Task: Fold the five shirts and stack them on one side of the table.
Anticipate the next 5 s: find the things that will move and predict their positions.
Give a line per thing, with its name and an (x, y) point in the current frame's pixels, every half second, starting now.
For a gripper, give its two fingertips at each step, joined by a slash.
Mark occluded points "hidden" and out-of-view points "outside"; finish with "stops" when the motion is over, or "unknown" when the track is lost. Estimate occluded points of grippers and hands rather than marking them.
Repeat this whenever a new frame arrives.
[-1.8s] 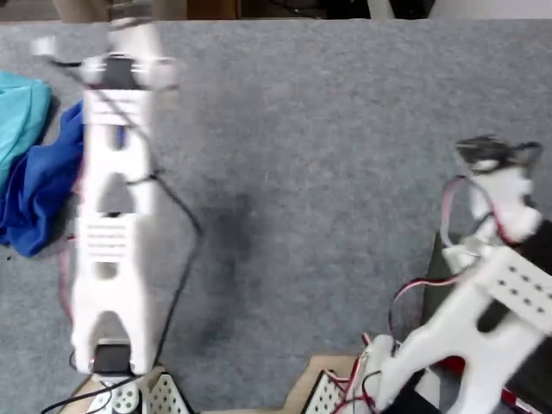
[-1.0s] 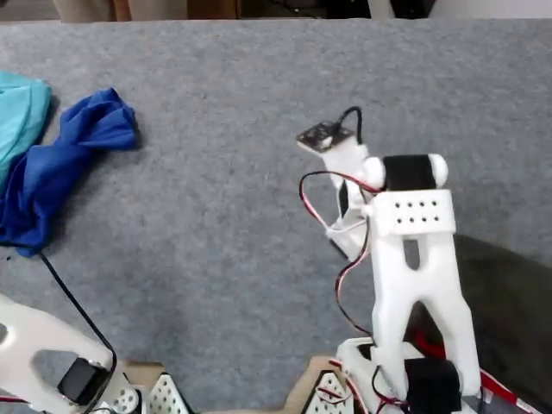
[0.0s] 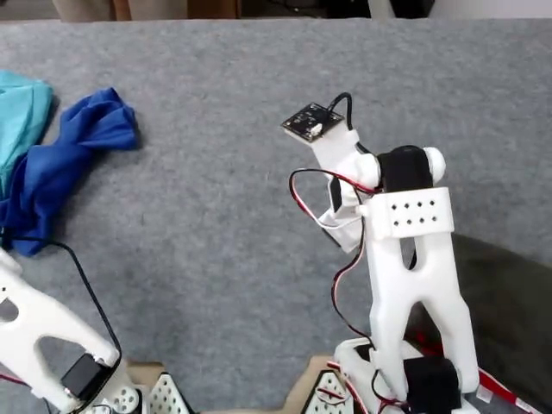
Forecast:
teal shirt: (10, 122) (10, 122) (10, 122) (10, 122) (10, 122) (10, 128) (7, 154) (3, 179) (101, 98) (235, 138) (213, 174)
left gripper: outside outside outside outside outside outside outside outside (68, 46)/(60, 43) (201, 85)/(194, 78) (155, 169)/(142, 165)
right gripper: (348, 233)/(360, 226) (348, 233)/(360, 226) (348, 233)/(360, 226) (348, 233)/(360, 226) (348, 233)/(360, 226) (348, 233)/(360, 226) (348, 233)/(360, 226) (348, 233)/(360, 226) (348, 233)/(360, 226) (348, 233)/(360, 226) (340, 220)/(352, 212)

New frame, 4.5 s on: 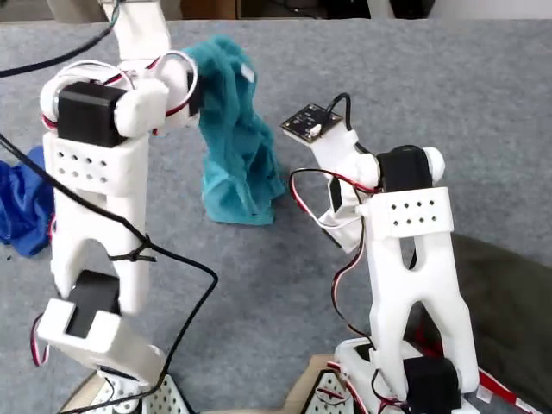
teal shirt: (235, 138) (213, 174) stops
left gripper: (201, 85)/(194, 78) (155, 169)/(142, 165) (113, 216)/(99, 216) (71, 264)/(55, 267) (104, 248)/(79, 257) (136, 233)/(104, 247) (162, 218)/(126, 237) (178, 205)/(146, 227) (189, 204)/(155, 225) (173, 218)/(147, 234) (171, 218)/(148, 231)
right gripper: (348, 233)/(360, 226) (340, 220)/(352, 212) (276, 203)/(290, 191) (213, 185)/(229, 171) (213, 186)/(228, 172) (213, 187)/(227, 173) (243, 176)/(257, 163) (317, 148)/(333, 135) (323, 148)/(340, 135) stops

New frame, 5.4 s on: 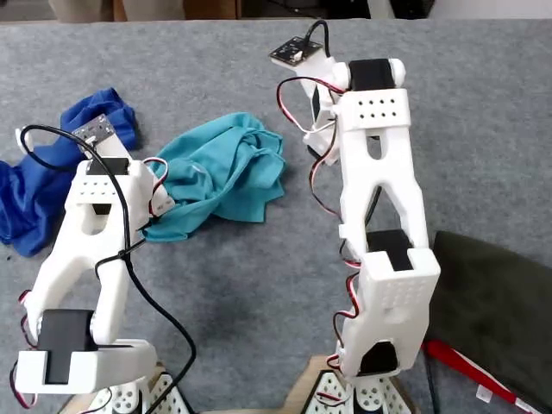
teal shirt: (214, 176) (210, 177) (210, 177) (210, 178) (210, 179) (211, 180) (209, 179) (171, 174) (121, 171) stops
left gripper: (160, 216)/(152, 222) (140, 217)/(131, 224) (149, 221)/(120, 241) (150, 230)/(124, 247) (156, 236)/(134, 249) (158, 240)/(143, 249) (139, 225)/(131, 232) (114, 199)/(106, 207) outside outside outside
right gripper: (323, 152)/(339, 139) (325, 150)/(342, 137) (325, 155)/(341, 142) (324, 157)/(341, 144) (324, 157)/(341, 144) (328, 157)/(344, 144) (332, 157)/(348, 144) (314, 163)/(331, 150) (269, 191)/(285, 176) (217, 237)/(230, 216) (196, 240)/(212, 216)

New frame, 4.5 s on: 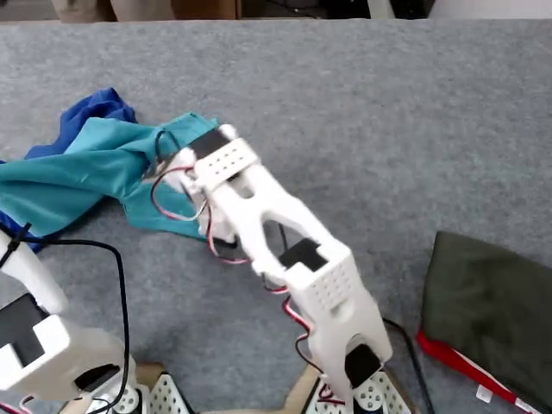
teal shirt: (118, 174) (118, 174) (118, 174) (119, 177) (148, 186) (220, 194) (292, 203) (326, 223) (328, 218) (329, 223) (329, 223)
left gripper: outside outside outside outside outside outside outside (63, 151)/(46, 158) (216, 236)/(190, 233) (261, 279)/(235, 273) (262, 281)/(242, 276)
right gripper: (217, 237)/(230, 216) (196, 240)/(212, 216) (188, 242)/(203, 221) (194, 238)/(203, 225) (229, 215)/(235, 204) (300, 169)/(306, 151) (371, 123)/(377, 99) (384, 110)/(399, 87) (389, 119)/(398, 110) (405, 156)/(415, 148) (405, 157)/(415, 149)

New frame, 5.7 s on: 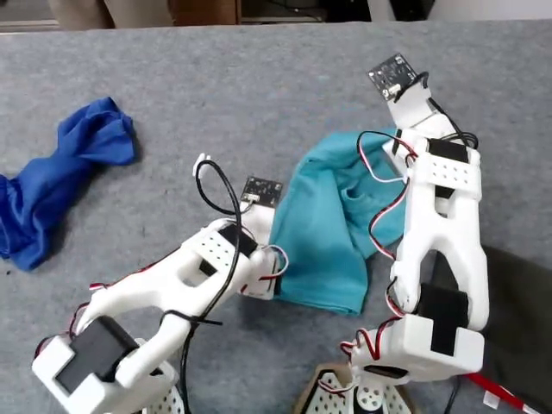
teal shirt: (329, 223) (327, 221) (325, 218) (320, 211) (305, 190) (292, 198) (279, 282) (255, 217) (256, 200) (254, 173) (254, 159)
left gripper: (263, 284)/(250, 280) (262, 262)/(250, 259) (261, 240)/(251, 238) (236, 212)/(227, 210) (116, 158)/(106, 158) (21, 137)/(10, 138) (40, 208)/(29, 209) (91, 131)/(80, 131) (108, 97)/(97, 94) (118, 66)/(106, 63) (125, 58)/(114, 55)
right gripper: (405, 158)/(415, 150) (401, 154)/(411, 146) (397, 150)/(406, 143) (408, 146)/(418, 139) (480, 141)/(491, 136) (534, 153)/(548, 150) (501, 196)/(520, 191) (412, 98)/(426, 88) (366, 60)/(378, 52) (353, 28)/(365, 21) (361, 11)/(373, 4)

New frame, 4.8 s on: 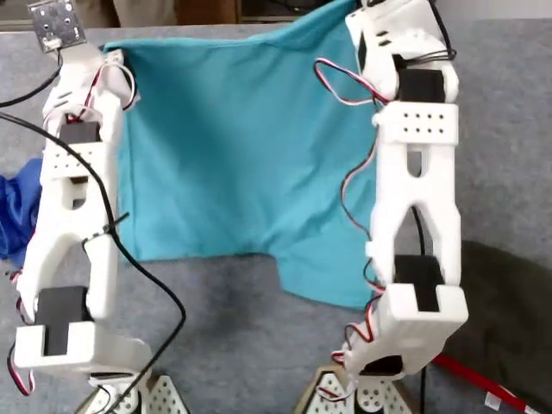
teal shirt: (254, 155) (256, 180) (257, 204) (258, 211) (260, 214) (261, 216) (261, 217) (258, 219) (257, 220) stops
left gripper: (120, 52)/(108, 48) (138, 102)/(128, 101) (146, 150)/(136, 150) (146, 175)/(136, 176) (148, 199)/(138, 200) (151, 221)/(140, 222) (152, 237)/(141, 238) (146, 237)/(129, 238) (141, 236)/(115, 238) (121, 228)/(96, 231) (102, 219)/(78, 223)
right gripper: (362, 6)/(373, 2) (367, 58)/(377, 50) (367, 131)/(378, 124) (367, 192)/(378, 185) (370, 247)/(380, 240) (372, 292)/(382, 285) (369, 297)/(379, 290) (367, 298)/(378, 292) (368, 296)/(379, 289) (369, 286)/(385, 275) (369, 276)/(391, 260)

